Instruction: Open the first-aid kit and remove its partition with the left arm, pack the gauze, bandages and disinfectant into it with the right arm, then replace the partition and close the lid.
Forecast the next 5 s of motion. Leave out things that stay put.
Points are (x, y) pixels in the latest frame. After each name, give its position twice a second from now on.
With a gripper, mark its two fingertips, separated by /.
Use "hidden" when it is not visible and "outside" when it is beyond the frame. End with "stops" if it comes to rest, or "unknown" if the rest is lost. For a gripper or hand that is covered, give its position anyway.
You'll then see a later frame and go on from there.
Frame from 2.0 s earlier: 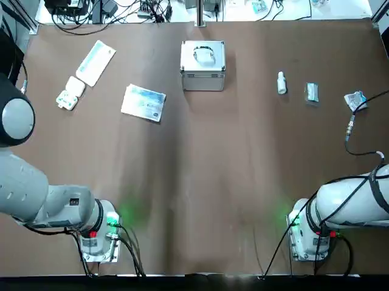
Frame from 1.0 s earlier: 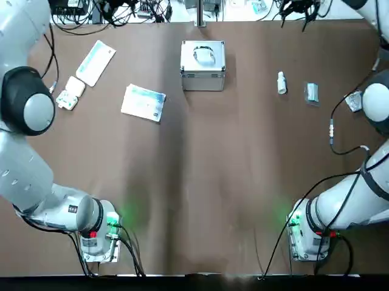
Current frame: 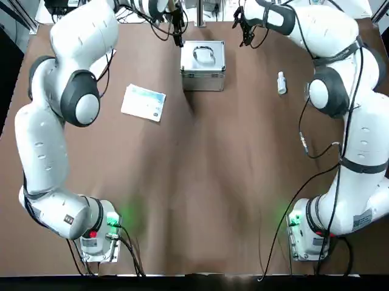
left gripper: (181, 47)/(185, 29) (192, 55)/(193, 37) (197, 61)/(198, 44) (198, 64)/(199, 49) (198, 60)/(198, 52) (196, 55)/(197, 52) stops
right gripper: (233, 28)/(240, 47) (226, 37)/(232, 55) (223, 43)/(227, 60) (222, 45)/(226, 63) (222, 48)/(227, 66) (222, 50)/(226, 68) stops

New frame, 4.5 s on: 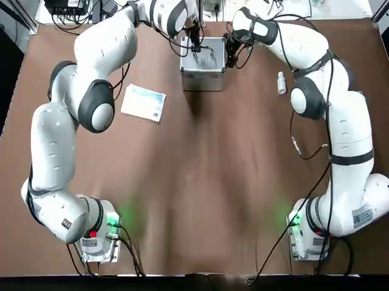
left gripper: (196, 53)/(197, 50) (196, 53)/(197, 50) (196, 55)/(197, 52) (197, 59)/(198, 56) (200, 63)/(200, 60) (201, 68)/(202, 65) (201, 77)/(201, 73) (200, 82)/(201, 78) (200, 85)/(201, 76) (200, 86)/(202, 71) (194, 72)/(201, 57)

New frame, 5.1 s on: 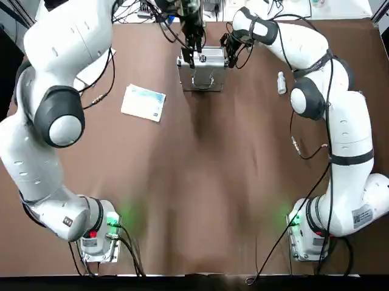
left gripper: (192, 69)/(200, 53) (179, 51)/(193, 39) (175, 38)/(194, 29) (181, 42)/(200, 35) (185, 47)/(203, 44) (186, 52)/(203, 51) (189, 57)/(205, 58) (192, 59)/(205, 61) (194, 59)/(203, 61) stops
right gripper: (223, 51)/(225, 69) (223, 48)/(227, 66) (225, 39)/(233, 55) (252, 32)/(266, 44) (274, 50)/(290, 55) (278, 73)/(293, 76) (278, 86)/(290, 88) (280, 89)/(290, 91) stops

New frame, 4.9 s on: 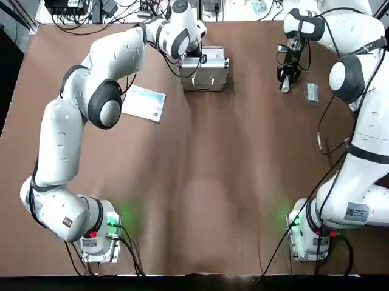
white partition tray: (203, 58) (203, 58) (204, 55) (200, 41) (173, 22) (149, 38) (146, 47) (149, 52) stops
small white disinfectant bottle: (286, 82) (287, 82) (286, 81) (281, 78) (261, 63) (234, 45) (220, 52) (217, 57) hidden hidden hidden
left gripper: (197, 59)/(201, 61) (197, 59)/(200, 60) (198, 57)/(201, 58) (193, 46)/(196, 46) (166, 28)/(169, 28) (142, 43)/(145, 42) (140, 51)/(143, 51) (143, 56)/(147, 56) (137, 53)/(149, 54) (117, 37)/(133, 33) (98, 23)/(117, 16)
right gripper: (280, 89)/(291, 90) (281, 88)/(291, 89) (280, 88)/(290, 89) (274, 83)/(284, 85) (254, 67)/(265, 70) (227, 49)/(237, 53) (215, 54)/(225, 59) (211, 57)/(223, 63) (213, 56)/(226, 63) (244, 60)/(255, 66) (275, 66)/(286, 71)

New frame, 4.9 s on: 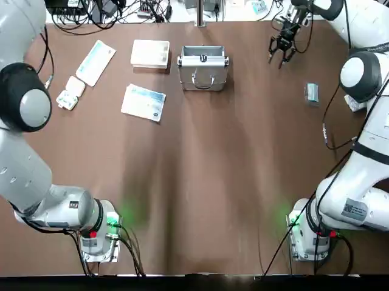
bandage roll in clear wrapper: (312, 94) (312, 94) (312, 94) (312, 94) (312, 94) (312, 94) (312, 94) (312, 94) (309, 91) (286, 75) (252, 56)
left gripper: (101, 23)/(119, 16) (90, 21)/(110, 15) (81, 19)/(102, 15) (81, 19)/(102, 15) (81, 19)/(102, 15) (81, 19)/(102, 15) (81, 19)/(102, 15) (81, 19)/(102, 15) (81, 19)/(102, 15) (84, 19)/(105, 15) (87, 19)/(108, 15)
right gripper: (269, 63)/(280, 69) (291, 75)/(302, 79) (309, 86)/(320, 89) (307, 90)/(318, 92) (307, 92)/(318, 94) (308, 92)/(317, 94) (310, 92)/(315, 94) (312, 93)/(314, 94) (308, 88)/(310, 89) (285, 71)/(288, 73) (253, 52)/(255, 54)

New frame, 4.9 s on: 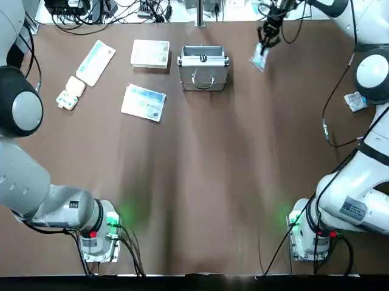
bandage roll in clear wrapper: (260, 58) (233, 52) (209, 47) hidden hidden hidden hidden hidden hidden hidden hidden
left gripper: (86, 19)/(108, 15) (88, 19)/(109, 15) (89, 19)/(110, 15) (89, 19)/(110, 15) (89, 19)/(110, 15) (90, 19)/(111, 15) (91, 18)/(112, 16) (94, 18)/(114, 17) (95, 17)/(115, 18) stops
right gripper: (260, 54)/(263, 55) (233, 48)/(236, 50) (209, 44)/(211, 46) (203, 53)/(206, 55) (206, 49)/(212, 56) (220, 41)/(225, 49) (250, 43)/(256, 50) (297, 62)/(304, 66) (331, 81)/(339, 81) (348, 94)/(356, 92) (350, 98)/(358, 96)

